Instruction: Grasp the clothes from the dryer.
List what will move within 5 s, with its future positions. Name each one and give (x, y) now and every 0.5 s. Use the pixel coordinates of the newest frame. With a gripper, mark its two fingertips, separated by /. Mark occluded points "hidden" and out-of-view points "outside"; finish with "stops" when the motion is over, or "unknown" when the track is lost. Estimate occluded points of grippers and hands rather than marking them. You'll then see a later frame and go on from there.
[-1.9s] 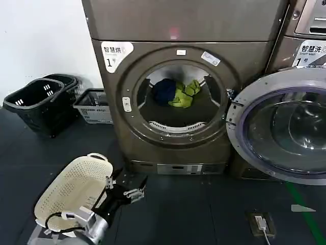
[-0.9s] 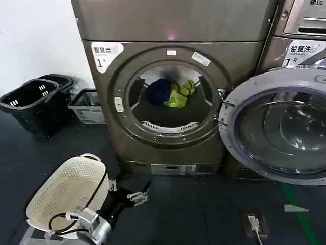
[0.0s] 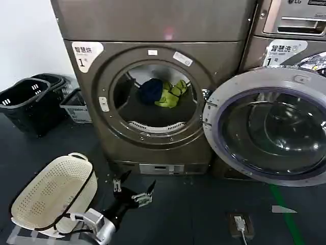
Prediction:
dark blue garment: (151, 92) (146, 92) (143, 92) (142, 92) (141, 92) (140, 94) (140, 96) (140, 98) (139, 102) (137, 106) (135, 111)
robot's left gripper: (132, 176)/(151, 184) (135, 176)/(153, 184) (133, 177)/(151, 185) (120, 174)/(139, 180) (115, 167)/(135, 172) (119, 166)/(139, 171) (117, 166)/(137, 171) (120, 168)/(140, 172) (121, 168)/(141, 173) stops

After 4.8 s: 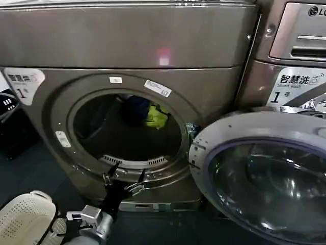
dark blue garment: (135, 109) (133, 115) (131, 122) hidden hidden hidden hidden hidden hidden hidden hidden
robot's left gripper: (122, 168)/(141, 173) (123, 169)/(143, 174) (124, 167)/(143, 172) (123, 167)/(143, 172) (123, 166)/(143, 171) (117, 144)/(134, 155) (132, 121)/(138, 134) (123, 113)/(126, 127) (130, 113)/(131, 127) (134, 123)/(135, 137) (139, 126)/(139, 140)

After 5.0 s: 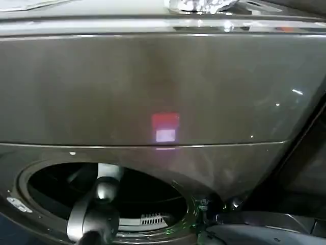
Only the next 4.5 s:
robot's left gripper: (139, 126)/(139, 140) (136, 134)/(135, 147) (133, 135)/(133, 148) (130, 141)/(130, 141) (128, 141)/(128, 141) (133, 136)/(133, 136) (139, 132)/(139, 132) (144, 126)/(144, 126) (143, 133)/(143, 133) (132, 151)/(132, 151)

